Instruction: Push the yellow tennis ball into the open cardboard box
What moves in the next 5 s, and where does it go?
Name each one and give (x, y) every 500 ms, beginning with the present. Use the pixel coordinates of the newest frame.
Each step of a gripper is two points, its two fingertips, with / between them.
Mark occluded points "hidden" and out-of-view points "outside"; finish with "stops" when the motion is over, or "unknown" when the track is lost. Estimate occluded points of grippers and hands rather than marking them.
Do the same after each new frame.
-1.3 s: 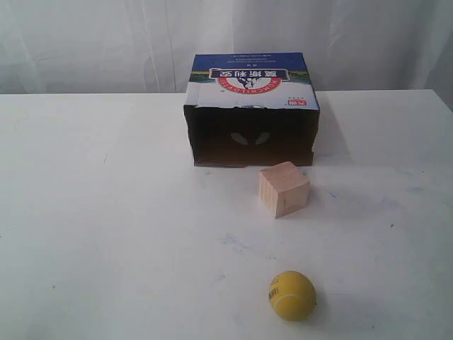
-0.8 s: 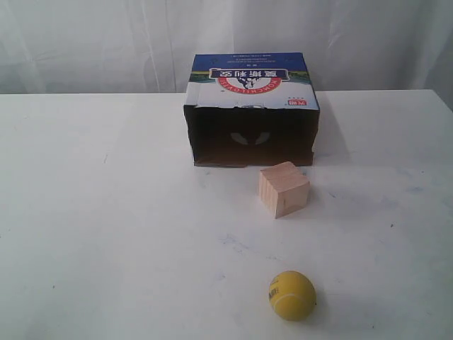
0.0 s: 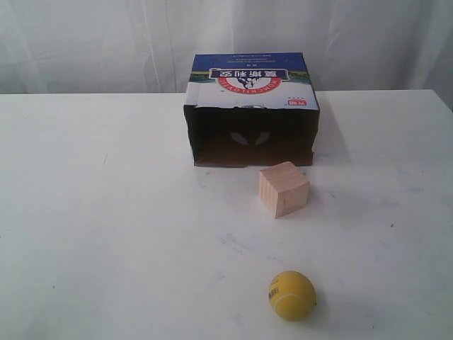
yellow tennis ball: (292, 295) (292, 295) (292, 295) (290, 293) (280, 281) (269, 269) (259, 257) (250, 239) (245, 229) (241, 225) (236, 222)
robot's right gripper: outside outside (328, 282)/(328, 282) (306, 314)/(306, 314) (297, 316)/(297, 315) (243, 259)/(243, 259) (257, 258)/(257, 258) (247, 238)/(247, 238) (228, 197)/(228, 197) (241, 225)/(241, 225) (226, 222)/(226, 222)

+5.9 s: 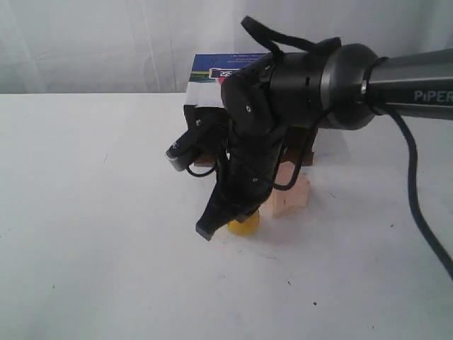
yellow tennis ball: (242, 217) (239, 185) (226, 142) hidden (225, 125) (223, 125) (228, 115) (229, 101) stops
robot's right gripper: (239, 231)/(239, 231) (237, 153)/(237, 153) (253, 192)/(253, 192) (256, 204)/(256, 204) (322, 193)/(323, 193) (425, 229)/(425, 229) outside outside stops

